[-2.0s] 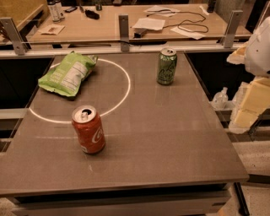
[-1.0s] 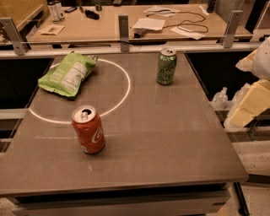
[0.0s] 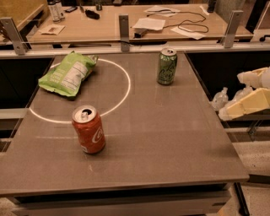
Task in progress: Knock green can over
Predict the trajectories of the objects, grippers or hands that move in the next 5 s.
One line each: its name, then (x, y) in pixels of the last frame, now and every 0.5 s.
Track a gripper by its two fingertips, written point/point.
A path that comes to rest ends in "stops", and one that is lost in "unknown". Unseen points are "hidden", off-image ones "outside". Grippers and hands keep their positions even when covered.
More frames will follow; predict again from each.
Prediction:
robot gripper: (221, 116)/(239, 76) (220, 114)/(232, 77) (219, 113)/(230, 76) (209, 103)/(222, 68) (199, 93)/(214, 60) (190, 89)/(202, 61) (181, 87)/(192, 61) (175, 85)/(185, 60) (169, 83)/(179, 57) (161, 81)/(172, 58) (156, 76)/(163, 62)

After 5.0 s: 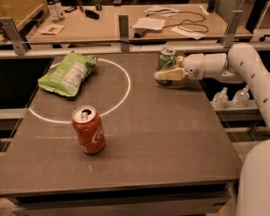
green soda can: (166, 66) (166, 64) (167, 60) (172, 53) (173, 50) (172, 49) (170, 49) (171, 51) (170, 52) (168, 53) (168, 57)
robot gripper: (156, 76)/(163, 62) (155, 74)/(162, 61) (157, 70)/(163, 56) (160, 64)/(166, 48) (160, 62)/(166, 42) (159, 63)/(165, 39) (158, 65)/(162, 40) (159, 64)/(162, 41) (159, 64)/(160, 42) (158, 65)/(155, 43) (163, 67)/(153, 50)

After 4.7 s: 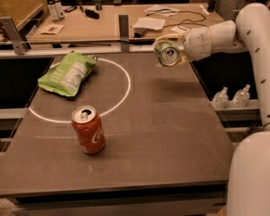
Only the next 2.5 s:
green soda can: (167, 53) (168, 59) (172, 66) (179, 72) (181, 83) (180, 93)
robot gripper: (158, 65)/(154, 44) (165, 68)/(153, 52) (174, 74)/(157, 61) (184, 80)/(164, 68) (187, 91)/(167, 79) (187, 100)/(166, 88)

